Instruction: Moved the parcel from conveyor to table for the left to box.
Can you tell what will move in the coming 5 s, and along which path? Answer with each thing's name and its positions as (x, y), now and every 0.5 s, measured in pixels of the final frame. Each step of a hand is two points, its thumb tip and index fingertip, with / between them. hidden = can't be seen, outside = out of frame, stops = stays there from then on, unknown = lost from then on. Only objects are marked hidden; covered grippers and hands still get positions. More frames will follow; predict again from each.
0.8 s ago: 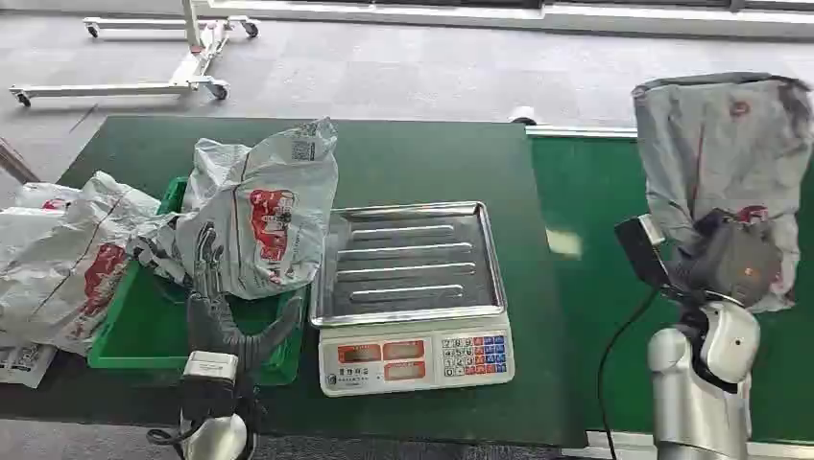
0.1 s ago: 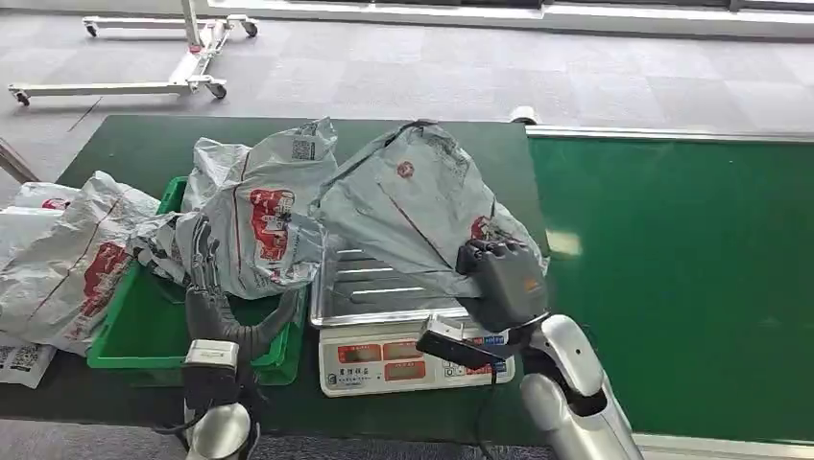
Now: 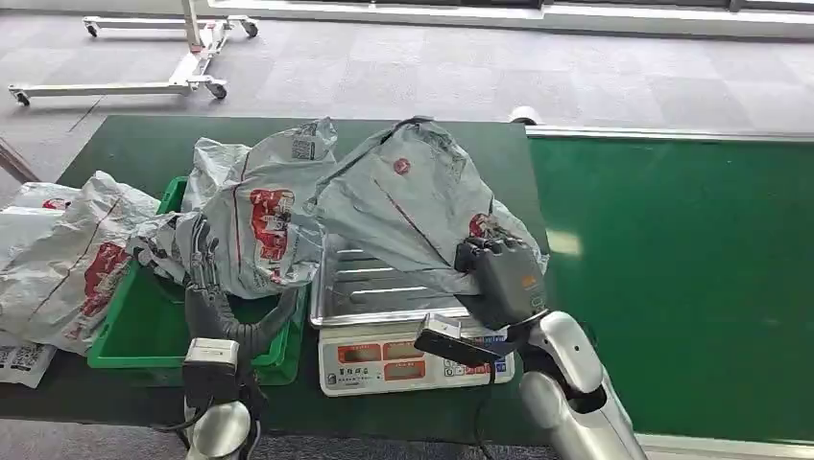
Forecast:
grey plastic parcel with red print: (422, 207) (434, 193) (404, 190) (368, 214) (357, 227) (361, 238) (367, 249) (375, 258) (397, 258) (398, 260) (275, 206)
left robot hand: (291, 290)/(201, 217) (296, 295)/(206, 220) (310, 291)/(226, 215) (317, 288)/(235, 209) (320, 287)/(240, 208) (333, 293)/(262, 213) (348, 301)/(290, 220) (373, 308)/(334, 225) (412, 306)/(402, 255) (423, 305)/(419, 271) (305, 215)/(287, 185)
right robot hand: (460, 260)/(469, 241) (468, 247)/(480, 225) (452, 233)/(461, 212) (434, 258)/(429, 223) (418, 273)/(410, 210) (477, 260)/(529, 197) (555, 241)/(682, 186) (630, 221)/(809, 213) (646, 200)/(812, 200) (641, 191)/(807, 170) (644, 195)/(803, 171)

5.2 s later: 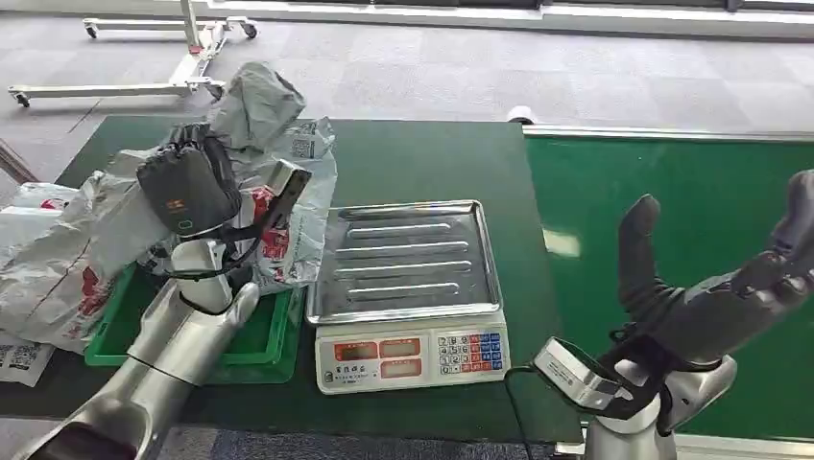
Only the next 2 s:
grey plastic parcel with red print: (197, 169) (154, 185) (149, 211) (148, 214) (142, 217)
left robot hand: (228, 155)/(201, 127) (191, 161)/(167, 135) (203, 192)/(169, 149) (235, 206)/(181, 132) (291, 234)/(215, 131)
right robot hand: (649, 198)/(804, 174) (656, 199)/(808, 176) (657, 199)/(805, 174) (648, 201)/(788, 168) (637, 216)/(768, 186)

